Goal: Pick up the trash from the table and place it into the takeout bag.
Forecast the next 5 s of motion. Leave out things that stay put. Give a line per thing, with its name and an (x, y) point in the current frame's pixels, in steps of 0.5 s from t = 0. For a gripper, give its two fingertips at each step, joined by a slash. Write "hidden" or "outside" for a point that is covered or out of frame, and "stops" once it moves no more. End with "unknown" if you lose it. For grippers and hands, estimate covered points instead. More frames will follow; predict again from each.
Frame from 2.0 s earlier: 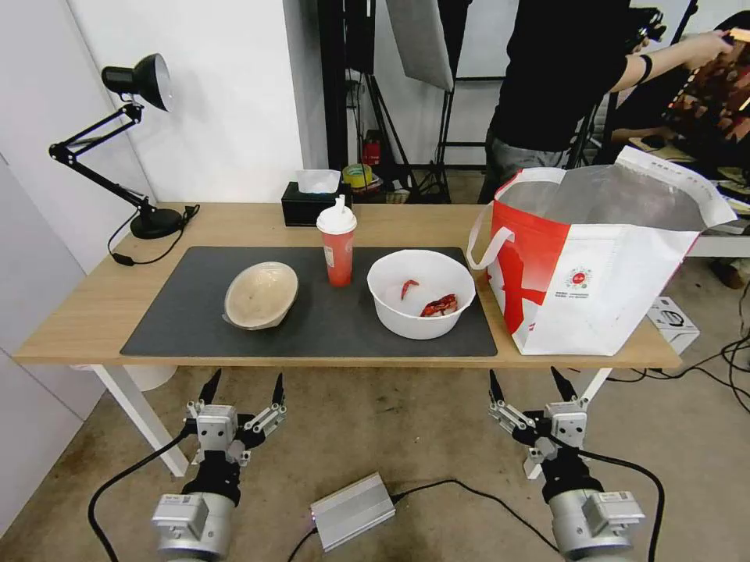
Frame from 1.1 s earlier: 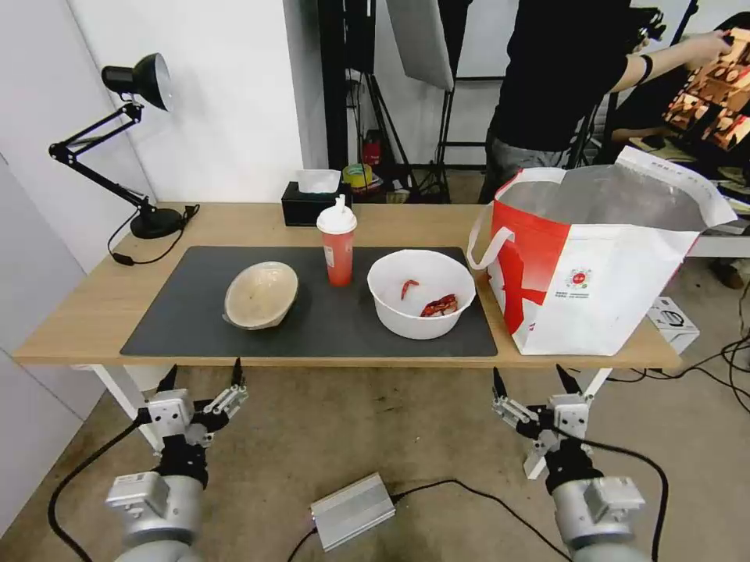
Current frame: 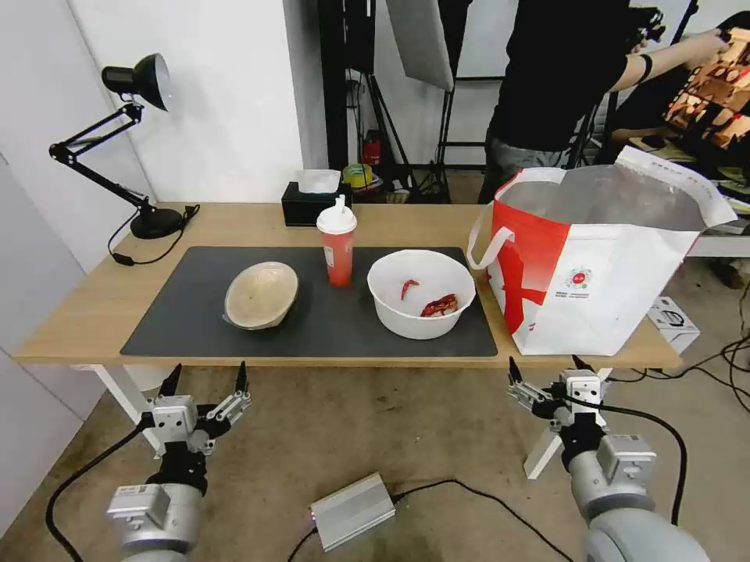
robot's right gripper: (575, 358)/(512, 360) (568, 358)/(504, 361) (575, 362)/(510, 363) (570, 356)/(505, 359) (541, 321)/(479, 332) (513, 257)/(454, 280) (458, 246)/(412, 273) (443, 259)/(411, 301) (459, 268)/(433, 312) (450, 269)/(427, 310) (434, 269)/(410, 308)

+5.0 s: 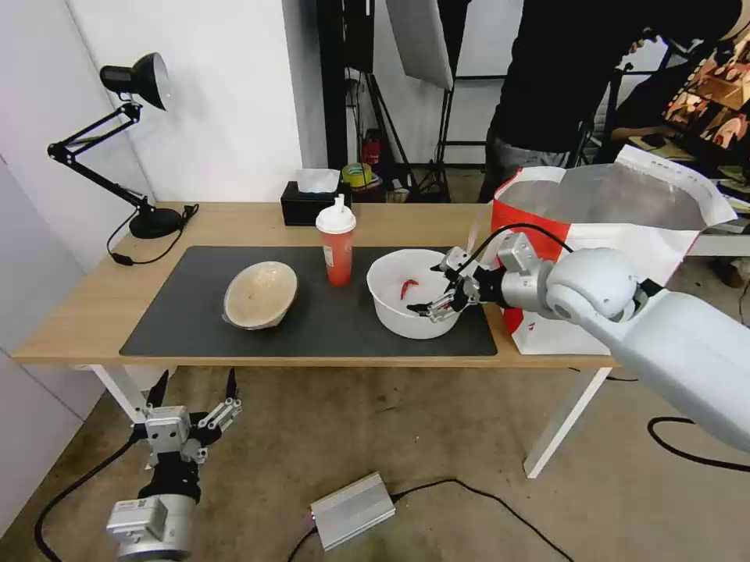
robot's right gripper: (434, 269)/(410, 308) (422, 278)/(398, 315) (421, 284)/(397, 319) (419, 290)/(394, 324) (422, 292)/(398, 325) (420, 292)/(395, 325) (406, 297)/(387, 321) (402, 301)/(387, 320) (394, 307)/(386, 316) (389, 306)/(386, 310) (384, 309)/(384, 309)

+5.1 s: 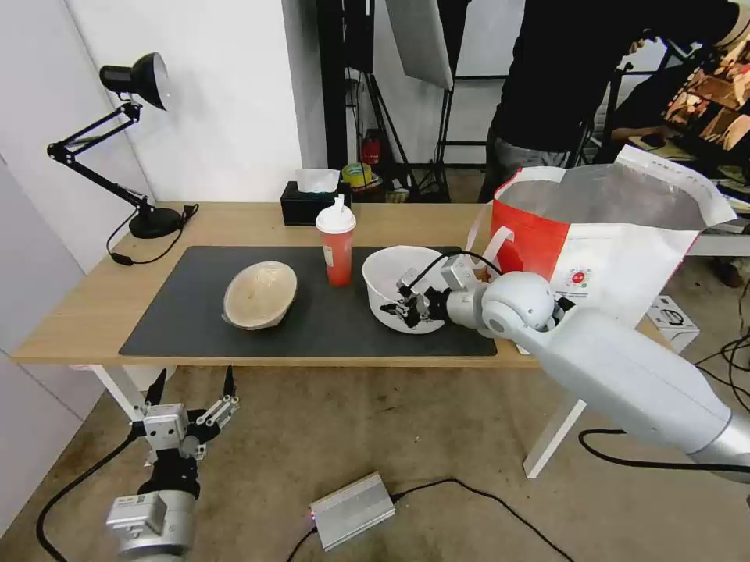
white plastic bowl with food scraps: (414, 289) (414, 288) (403, 280) (390, 266) (385, 231) (399, 187) (444, 155) (490, 140) (533, 142) (555, 158) (567, 169)
robot's right gripper: (383, 309)/(383, 309) (377, 305)/(377, 305) (370, 301)/(370, 301) (359, 293)/(359, 293) (348, 263)/(348, 263) (359, 206)/(359, 207) (401, 170)/(401, 170) (445, 152)/(445, 152) (487, 153)/(486, 153) (512, 173)/(512, 173) (525, 194)/(525, 195)

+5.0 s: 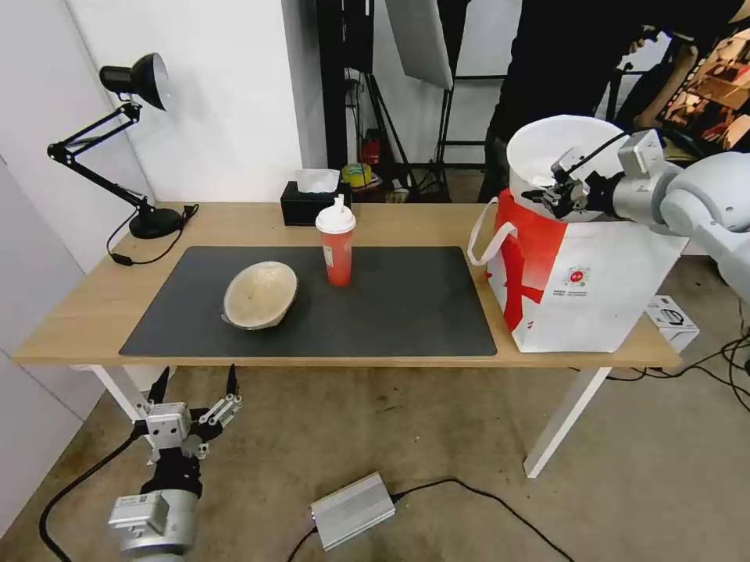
white plastic bowl with food scraps: (567, 169) (582, 172) (597, 174) (604, 176) (609, 170) (608, 167) (604, 167) (598, 171) (592, 176) (589, 186) (582, 222)
robot's right gripper: (525, 194)/(525, 195) (535, 191)/(535, 191) (549, 189)/(548, 189) (555, 192)/(555, 192) (560, 181)/(560, 181) (562, 172)/(562, 172) (552, 184)/(552, 184) (546, 191)/(546, 191) (542, 198)/(542, 198) (550, 189)/(535, 204) (551, 184)/(538, 197)

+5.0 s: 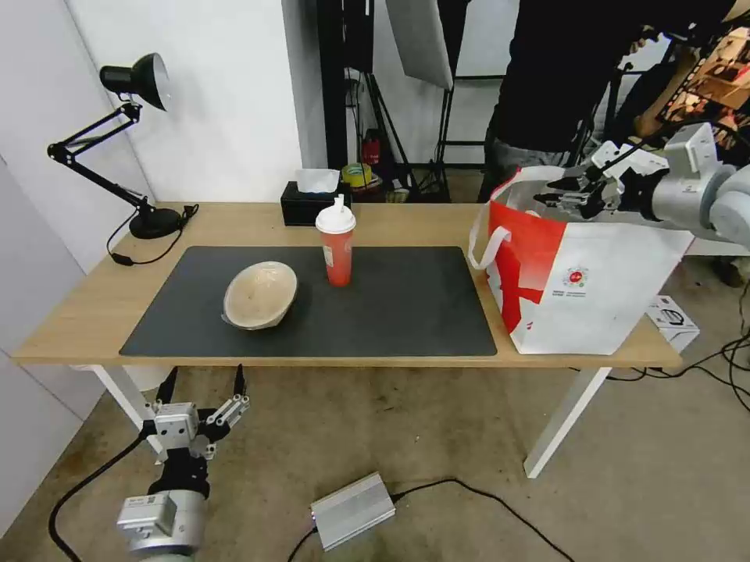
robot's right gripper: (551, 184)/(538, 197) (555, 181)/(546, 190) (549, 153)/(527, 173) (551, 109)/(496, 144) (579, 124)/(515, 154) (575, 184)/(508, 211) (606, 235)/(533, 253) (600, 295)/(528, 305) (584, 330)/(515, 334) (584, 345)/(516, 346) (584, 353)/(518, 353)

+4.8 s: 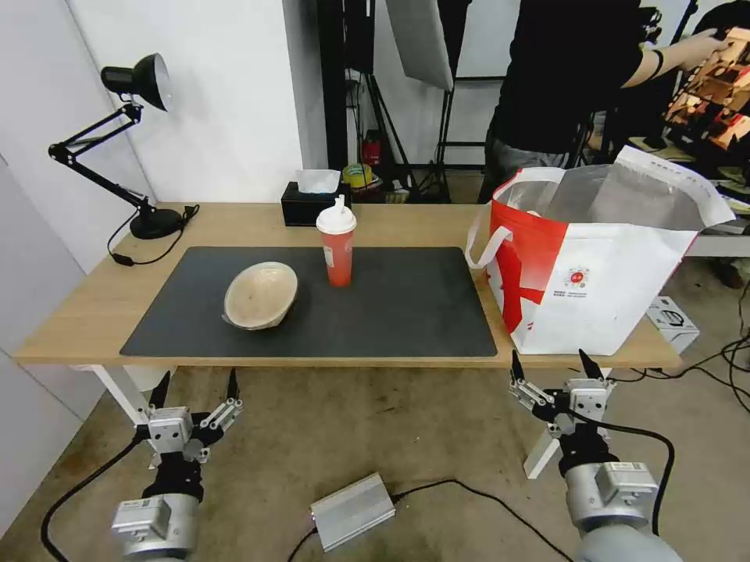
robot's right gripper: (582, 353)/(515, 354) (594, 351)/(526, 349) (605, 349)/(536, 345) (576, 339)/(512, 348) (560, 342)/(499, 358) (567, 354)/(504, 364) (586, 361)/(520, 363) (589, 368)/(523, 368) (580, 369)/(514, 371) (573, 371)/(508, 375) (572, 371)/(508, 375)

